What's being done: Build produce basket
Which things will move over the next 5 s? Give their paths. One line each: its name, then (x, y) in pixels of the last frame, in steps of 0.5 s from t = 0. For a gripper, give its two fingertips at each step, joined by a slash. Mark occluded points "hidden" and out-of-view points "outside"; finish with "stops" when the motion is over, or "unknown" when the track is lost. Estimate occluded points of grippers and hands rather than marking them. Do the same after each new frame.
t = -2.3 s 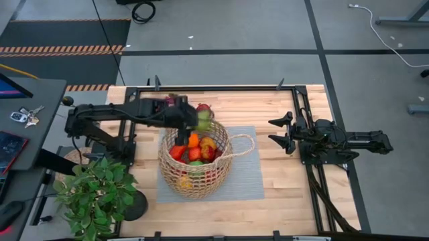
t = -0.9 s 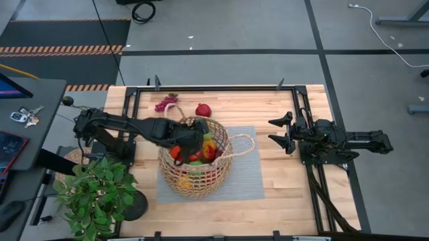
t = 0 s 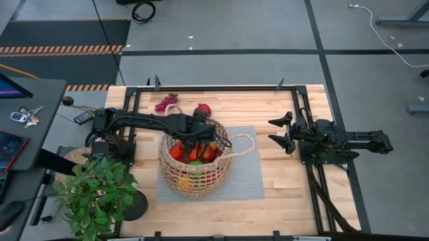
red pomegranate: (203, 111) (203, 111) (203, 111) (203, 111) (203, 111) (203, 111) (203, 111) (201, 112) (191, 115) (182, 117) (178, 116)
robot's left gripper: (201, 121)/(195, 136) (198, 107)/(197, 124) (189, 74)/(200, 83) (198, 92)/(207, 100) (207, 100)/(213, 110) (213, 97)/(218, 108) (212, 101)/(216, 112) (207, 102)/(211, 114) (200, 108)/(206, 119) (199, 110)/(204, 121) (195, 111)/(198, 117)

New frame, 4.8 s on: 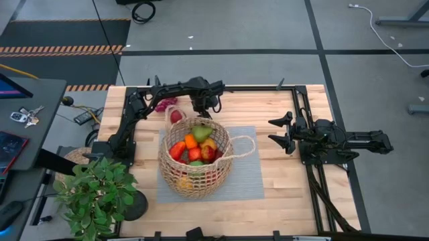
robot's left gripper: (199, 113)/(202, 120) (195, 105)/(198, 111) (184, 104)/(190, 110) (181, 106)/(192, 114) (176, 103)/(185, 114) (176, 98)/(185, 110) (177, 88)/(185, 100) (169, 88)/(175, 100) (170, 101)/(176, 112) (178, 104)/(186, 113) (178, 108)/(186, 117)

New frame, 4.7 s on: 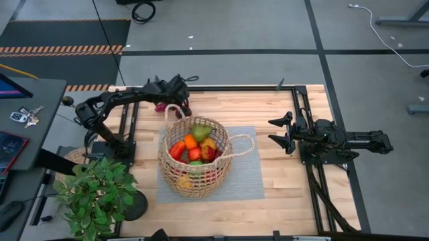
red pomegranate: (183, 112) (183, 113) (183, 113) (185, 111) (191, 108) (199, 101) (207, 99) (204, 127) (202, 138) (207, 133) (212, 128)
robot's left gripper: (181, 106)/(189, 115) (179, 108)/(187, 118) (180, 109)/(186, 118) (181, 106)/(187, 114) (186, 103)/(191, 111) (194, 97)/(198, 105) (204, 91)/(205, 100) (206, 116)/(201, 125) (205, 128)/(199, 138) (202, 126)/(194, 138) (212, 118)/(202, 131)

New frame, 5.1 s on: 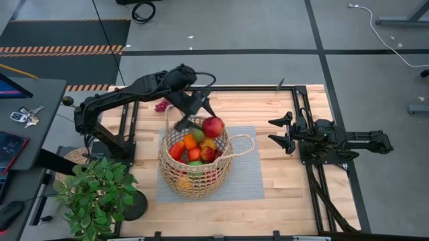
red pomegranate: (213, 127) (202, 124) (199, 125) (205, 123) (204, 122) (205, 125) (204, 127) (197, 140) (192, 143) (192, 141) (198, 138)
robot's left gripper: (215, 117)/(205, 131) (207, 113)/(193, 121) (202, 117)/(187, 121) (206, 111)/(200, 123) (207, 114)/(200, 128) (207, 123)/(198, 133) (206, 122)/(200, 134) (196, 131)/(198, 145) (191, 136)/(193, 150) (190, 135)/(192, 149) (200, 128)/(201, 143)

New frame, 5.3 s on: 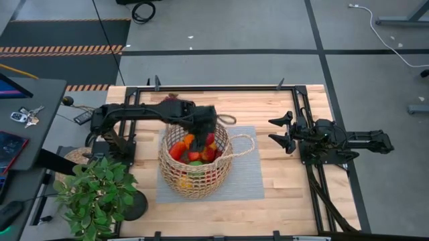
red pomegranate: (204, 137) (202, 129) (205, 135) (208, 141) (211, 141) (213, 144) stops
robot's left gripper: (205, 127)/(204, 141) (202, 119)/(204, 132) (191, 129)/(191, 142) (202, 133)/(202, 146) (206, 133)/(207, 146) (185, 136)/(185, 149) (195, 111)/(198, 124) (182, 122)/(183, 135) (168, 125)/(169, 135) (160, 126)/(161, 135) (161, 149)/(159, 158)
robot's right gripper: (268, 134)/(268, 121) (269, 134)/(268, 120) (269, 134)/(268, 120) (269, 134)/(268, 120) (269, 134)/(268, 120) (269, 134)/(268, 120) (269, 134)/(268, 120) (269, 134)/(268, 120) (273, 130)/(271, 116) (273, 123)/(273, 111) (261, 114)/(265, 106)

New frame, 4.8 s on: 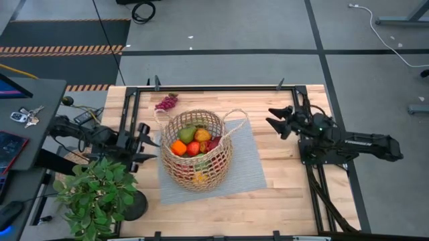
robot's right gripper: (266, 118)/(268, 109) (253, 107)/(259, 100) (244, 118)/(248, 108) (246, 129)/(248, 117) (249, 131)/(251, 119) (248, 131)/(251, 119) (259, 100)/(263, 96) (266, 100)/(261, 97) (240, 87)/(244, 84) (210, 76)/(215, 73) (200, 92)/(205, 88)

